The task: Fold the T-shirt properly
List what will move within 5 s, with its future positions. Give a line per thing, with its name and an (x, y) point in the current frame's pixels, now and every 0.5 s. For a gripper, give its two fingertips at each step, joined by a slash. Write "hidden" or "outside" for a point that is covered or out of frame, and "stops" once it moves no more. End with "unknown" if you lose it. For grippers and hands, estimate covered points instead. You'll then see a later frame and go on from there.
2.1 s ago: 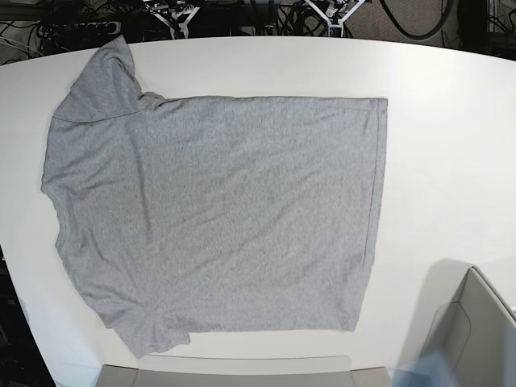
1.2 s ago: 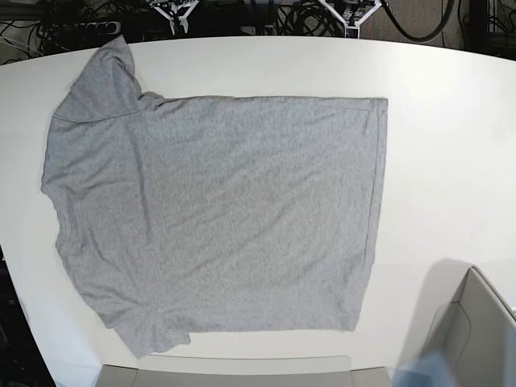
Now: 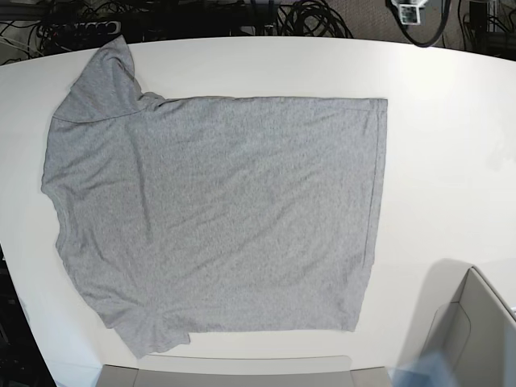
grey T-shirt: (208, 210) (208, 210) (208, 210) (208, 210) (208, 210) (208, 210) (208, 210) (208, 210) (208, 210) (207, 208) (207, 194)
robot's left gripper: (399, 16)/(398, 16) (402, 56)/(401, 56) (376, 68)/(373, 67) (370, 76)/(359, 74) (371, 77)/(359, 75) (403, 117)/(390, 121) (404, 106)/(396, 116) (384, 95)/(374, 102) (362, 99)/(353, 104) (347, 98)/(347, 98) (372, 81)/(371, 81)
robot's right gripper: (171, 2)/(171, 2) (136, 43)/(126, 43) (92, 85)/(78, 81) (68, 65)/(55, 61) (92, 82)/(80, 78) (95, 66)/(86, 63) (95, 66)/(86, 63) (96, 68)/(88, 65) (125, 75)/(116, 72) (115, 73)/(114, 73) (86, 60)/(84, 60)

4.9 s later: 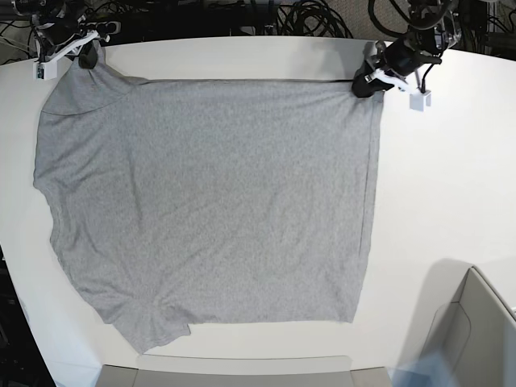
grey T-shirt: (204, 199) (221, 173) (220, 186) (218, 197) (218, 209) (219, 210) (220, 215) stops
robot's left gripper: (358, 85)/(357, 86) (384, 65)/(383, 65) (384, 91)/(383, 91) (382, 121)/(381, 121) (389, 150)/(388, 150) (375, 165)/(375, 165) (375, 178)/(375, 178) (371, 190)/(370, 191) (366, 202)/(366, 202) (372, 197)/(363, 203) (379, 198)/(369, 203)
robot's right gripper: (86, 66)/(85, 66) (81, 53)/(79, 53) (69, 80)/(68, 80) (73, 111)/(71, 111) (82, 137)/(81, 137) (84, 161)/(83, 161) (86, 189)/(84, 189) (99, 200)/(97, 201) (97, 211)/(96, 211) (101, 222)/(79, 226) (56, 247)/(33, 245)

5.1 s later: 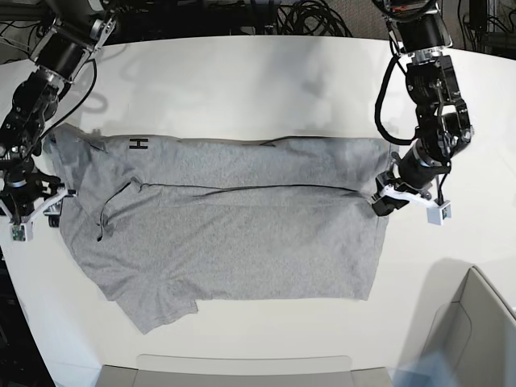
grey T-shirt: (219, 219) (219, 219) (219, 219) (219, 219) (219, 219) (221, 216) (223, 202) (231, 173) (241, 150) stops
robot's left gripper: (380, 201)/(370, 205) (375, 180)/(365, 183) (373, 172)/(363, 176) (394, 150)/(389, 159) (381, 145)/(377, 154) (371, 156)/(370, 156) (379, 133)/(378, 134) (407, 104)/(406, 105) (409, 67)/(408, 68) (415, 69)/(412, 72) (434, 75)/(427, 81)
robot's right gripper: (51, 222)/(29, 220) (50, 139)/(33, 134) (58, 142)/(44, 134) (58, 147)/(46, 139) (58, 151)/(46, 143) (65, 154)/(64, 153) (57, 140)/(56, 140) (73, 105)/(71, 105) (72, 93)/(70, 93) (74, 91)/(70, 90) (63, 84)/(49, 83)

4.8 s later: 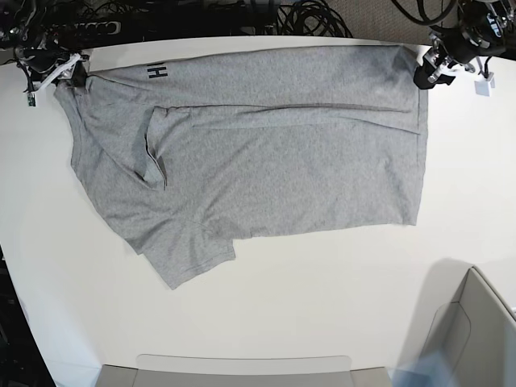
grey T-shirt: (242, 147) (242, 147) (242, 147) (244, 146) (249, 143) stops
robot's left gripper: (421, 75)/(414, 81) (445, 81)/(438, 88) (443, 156)/(435, 161) (425, 155)/(417, 160) (422, 159)/(414, 165) (422, 157)/(414, 163) (422, 157)/(414, 163) (416, 158)/(410, 165) (409, 202)/(400, 209) (411, 207)/(399, 211) (402, 209)/(391, 214)
robot's right gripper: (78, 85)/(64, 84) (41, 91)/(27, 89) (97, 236)/(79, 241) (129, 223)/(113, 225) (130, 171)/(114, 174) (103, 247)/(87, 246) (121, 234)/(107, 231) (148, 236)/(135, 233) (147, 235)/(134, 232) (147, 236)/(133, 233) (153, 239)/(138, 237)

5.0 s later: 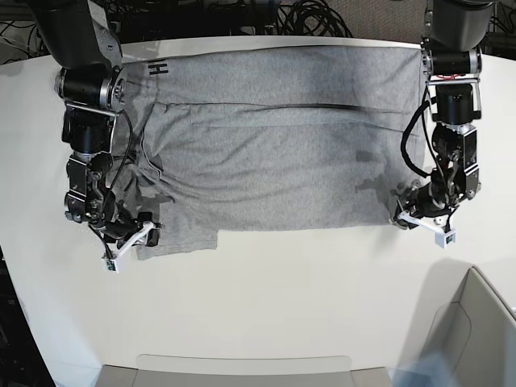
grey T-shirt: (252, 141) (252, 141) (251, 142) (249, 143) (248, 143) (246, 142) (247, 134) (246, 126) (247, 115) (246, 110) (244, 108)
robot's left gripper: (402, 209)/(391, 214) (399, 210)/(398, 210) (410, 208)/(409, 209) (405, 205)/(404, 206) (421, 204)/(420, 204) (420, 192)/(419, 193) (428, 180)/(427, 181) (430, 171)/(429, 172) (424, 154)/(423, 155) (420, 137)/(419, 137) (417, 130)/(416, 130)
robot's right gripper: (153, 239)/(138, 237) (148, 243)/(147, 243) (143, 255)/(141, 255) (140, 251)/(138, 252) (135, 267)/(134, 268) (133, 279)/(132, 279) (136, 244)/(135, 244) (112, 219)/(111, 219) (91, 192)/(90, 193) (95, 158)/(94, 159) (91, 150)/(89, 150)

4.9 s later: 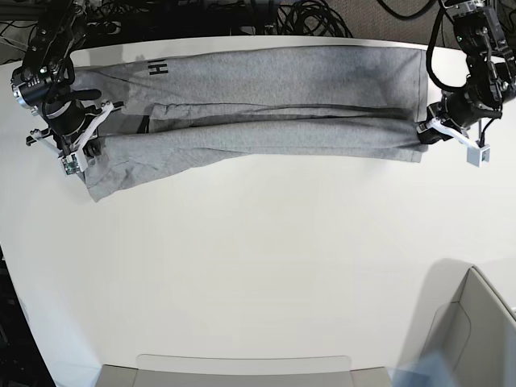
robot's left gripper: (417, 133)/(416, 133) (424, 112)/(423, 112) (416, 99)/(415, 99) (415, 89)/(414, 89) (422, 84)/(411, 87) (410, 87)/(399, 89) (401, 89)/(391, 91) (427, 97)/(414, 96) (432, 90)/(419, 91) (430, 90)/(416, 90) (417, 98)/(406, 100)
robot's right gripper: (91, 154)/(90, 155) (93, 136)/(92, 136) (94, 110)/(93, 110) (103, 101)/(102, 101) (114, 96)/(95, 100) (115, 98)/(95, 103) (113, 99)/(93, 104) (119, 104)/(98, 110) (127, 104)/(107, 110) stops

